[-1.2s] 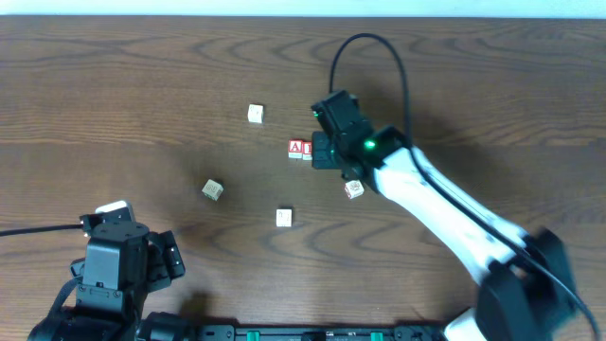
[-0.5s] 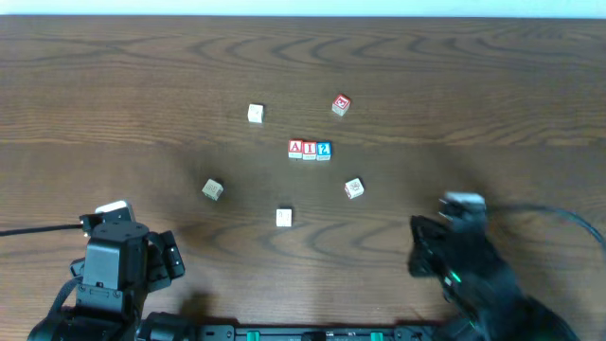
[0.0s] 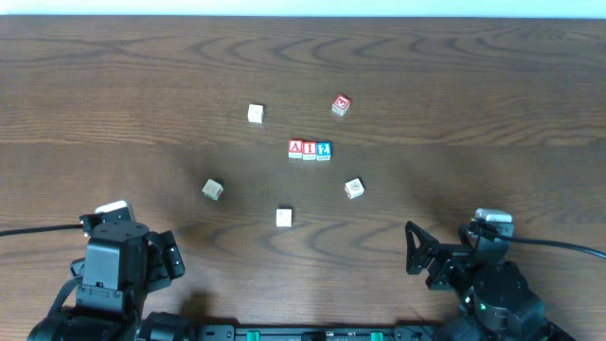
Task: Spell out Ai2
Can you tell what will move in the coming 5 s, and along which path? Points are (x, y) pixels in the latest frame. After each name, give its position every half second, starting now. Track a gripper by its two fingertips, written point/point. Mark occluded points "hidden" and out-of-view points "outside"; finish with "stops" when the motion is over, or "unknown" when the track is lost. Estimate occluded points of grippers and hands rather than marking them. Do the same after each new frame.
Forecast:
robot's left gripper: (108, 255)/(164, 238) (108, 255)/(164, 238) (108, 255)/(164, 238) (108, 255)/(164, 238) (108, 255)/(164, 238) (108, 255)/(164, 238) (108, 255)/(164, 238) (92, 246)/(149, 225) (119, 248)/(166, 228) (132, 251)/(177, 233) (138, 254)/(181, 236)
robot's right gripper: (409, 224)/(457, 227) (415, 245)/(466, 246) (434, 230)/(489, 231) (421, 231)/(474, 226) (413, 238)/(461, 234) stops

